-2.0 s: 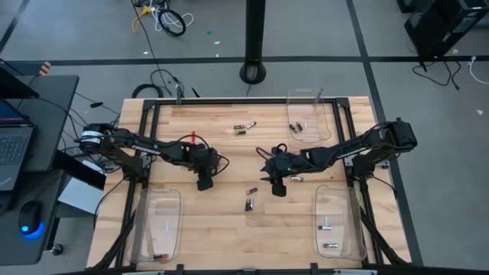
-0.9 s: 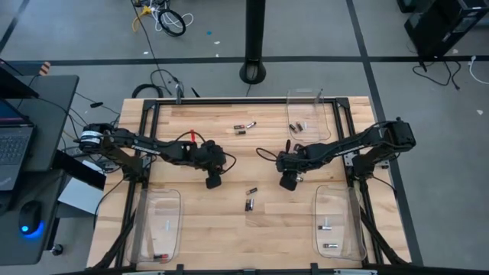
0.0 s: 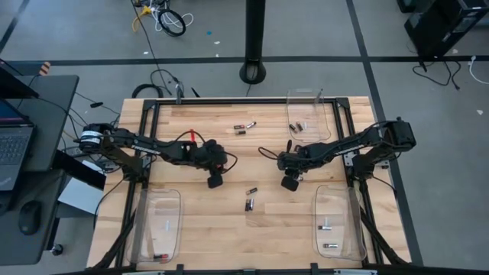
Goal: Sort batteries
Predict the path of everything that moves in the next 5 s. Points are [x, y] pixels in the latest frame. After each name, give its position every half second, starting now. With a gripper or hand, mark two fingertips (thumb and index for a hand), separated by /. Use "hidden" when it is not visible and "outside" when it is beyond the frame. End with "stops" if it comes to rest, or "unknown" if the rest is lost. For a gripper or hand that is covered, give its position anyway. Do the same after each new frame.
black and red battery: hidden hidden hidden hidden hidden hidden [257, 168] [251, 164] [251, 165] [249, 164] [242, 163]
robot's left gripper: [226, 163]/[227, 170] [234, 162]/[235, 168] [241, 164]/[241, 171] [241, 164]/[240, 171] [241, 164]/[240, 171] [246, 160]/[245, 168] [250, 155]/[249, 163] [253, 162]/[251, 170] [257, 165]/[255, 172] [256, 165]/[255, 169] [239, 163]/[238, 166]
robot's right gripper: [287, 173]/[288, 171] [282, 175]/[282, 172] [274, 174]/[274, 173] [288, 193]/[287, 185] [288, 191]/[287, 185] [274, 184]/[274, 181] [254, 166]/[254, 163] [252, 166]/[252, 163] [252, 166]/[252, 163] [252, 165]/[253, 160] [269, 150]/[272, 141]

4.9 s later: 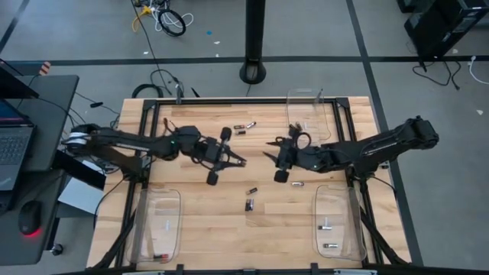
black and red battery: [242, 163] hidden hidden hidden hidden hidden hidden hidden hidden hidden [164, 212]
robot's left gripper: [245, 162]/[244, 166] [219, 173]/[218, 176] [184, 194]/[184, 197] [164, 204]/[165, 207] [161, 210]/[162, 213] [164, 211]/[164, 213] [165, 209]/[165, 212] [169, 207]/[169, 214] [191, 193]/[191, 193] [214, 176]/[214, 176] [227, 152]/[227, 152]

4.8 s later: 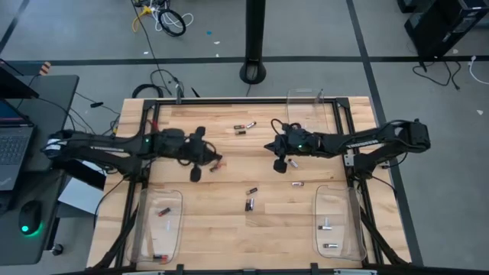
human hand: outside outside outside outside [284, 273]/[281, 268] [280, 268]/[280, 262] [275, 262]/[279, 255] [283, 266]/[280, 262] outside outside outside
robot's left gripper: [222, 158]/[222, 158] [236, 153]/[236, 153] [229, 153]/[229, 153] [232, 149]/[233, 150] [238, 145]/[239, 146] stops
robot's right gripper: [264, 147]/[264, 147] [261, 150]/[262, 148] [264, 157]/[264, 154] [258, 139]/[259, 135] [256, 132]/[257, 127] [253, 130]/[252, 121] [254, 129]/[253, 121] [258, 132]/[258, 130] [268, 131]/[268, 128] [295, 165]/[296, 162] [324, 200]/[325, 197]

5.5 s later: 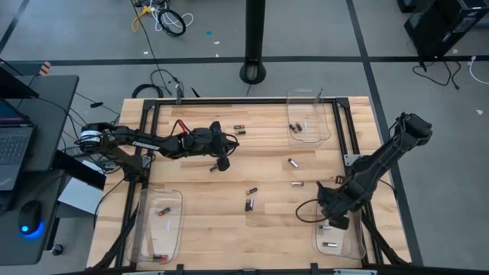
robot's left gripper: [239, 144]/[239, 145] [239, 144]/[239, 145] [239, 145]/[239, 145] [240, 162]/[240, 162] [238, 176]/[237, 176] [237, 168]/[237, 169] [237, 166]/[237, 166] [239, 165]/[239, 165] [243, 162]/[243, 163] stops
robot's right gripper: [336, 208]/[337, 206] [337, 210]/[337, 206] [340, 207]/[342, 200] [297, 170]/[297, 170] [267, 177]/[267, 176] [256, 190]/[255, 184] [254, 195]/[252, 187] [254, 191]/[253, 189] [265, 163]/[265, 161] [307, 117]/[309, 116] [306, 123]/[308, 122]

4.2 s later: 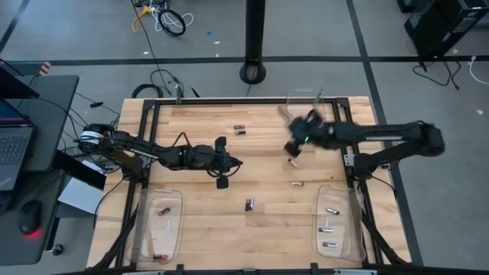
robot's right gripper: [290, 131]/[292, 129] [307, 119]/[309, 117] [305, 124]/[307, 123] [304, 124]/[307, 122] [306, 121]/[310, 118] [297, 141]/[297, 140] [293, 163]/[295, 160] [293, 166]/[297, 161] [292, 168]/[294, 165] [289, 171]/[290, 169] [313, 197]/[313, 194]

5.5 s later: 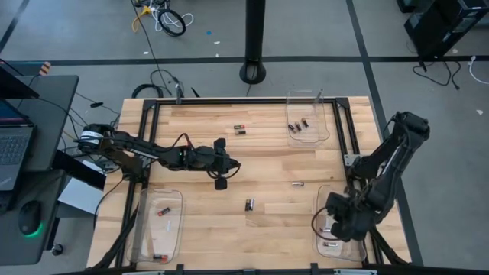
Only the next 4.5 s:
robot's left gripper: [240, 165]/[240, 165] [240, 165]/[240, 166] [239, 165]/[240, 166] [240, 166]/[240, 166] [230, 164]/[230, 165] [222, 167]/[222, 168] [213, 170]/[214, 171] [210, 169]/[211, 170] [212, 167]/[214, 174] [213, 161]/[216, 170]
robot's right gripper: [335, 219]/[336, 216] [335, 219]/[336, 216] [334, 220]/[335, 216] [339, 217]/[341, 212] [324, 189]/[324, 189] [277, 163]/[277, 163] [265, 148]/[265, 148] stops

